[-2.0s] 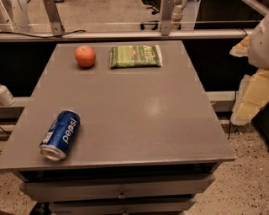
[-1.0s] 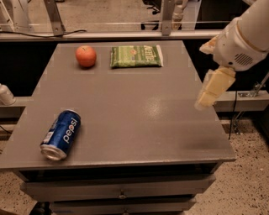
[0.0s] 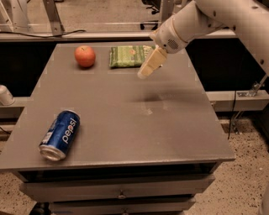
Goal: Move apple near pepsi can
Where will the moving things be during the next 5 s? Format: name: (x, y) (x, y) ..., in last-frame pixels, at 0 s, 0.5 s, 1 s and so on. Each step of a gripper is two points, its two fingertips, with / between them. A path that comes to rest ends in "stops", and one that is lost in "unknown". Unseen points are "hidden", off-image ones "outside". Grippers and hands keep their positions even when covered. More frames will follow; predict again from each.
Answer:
red apple: (85, 57) (85, 57) (85, 57) (85, 57) (85, 57) (85, 57) (85, 57) (83, 57) (86, 55) (92, 57) (99, 68)
robot gripper: (140, 76)/(150, 36) (139, 76)/(149, 36) (129, 73)/(141, 34) (114, 67)/(128, 32) (99, 62)/(115, 29) (85, 65)/(101, 35) (74, 70)/(87, 42) (72, 69)/(81, 48) (77, 64)/(83, 47) (83, 65)/(88, 48) (90, 77)/(95, 59)

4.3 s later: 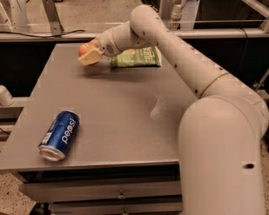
red apple: (89, 53) (96, 64) (104, 75) (108, 83) (106, 88) (102, 98) (98, 108) (95, 117) (95, 121) (96, 124) (96, 125)
robot gripper: (81, 61)/(86, 45) (88, 73)/(93, 55) (95, 85)/(99, 65) (99, 95)/(103, 74) (97, 101)/(100, 78) (93, 112)/(96, 87) (88, 123)/(92, 96) (85, 132)/(89, 105) (85, 136)/(89, 108) (86, 139)/(90, 111) (89, 143)/(94, 106)

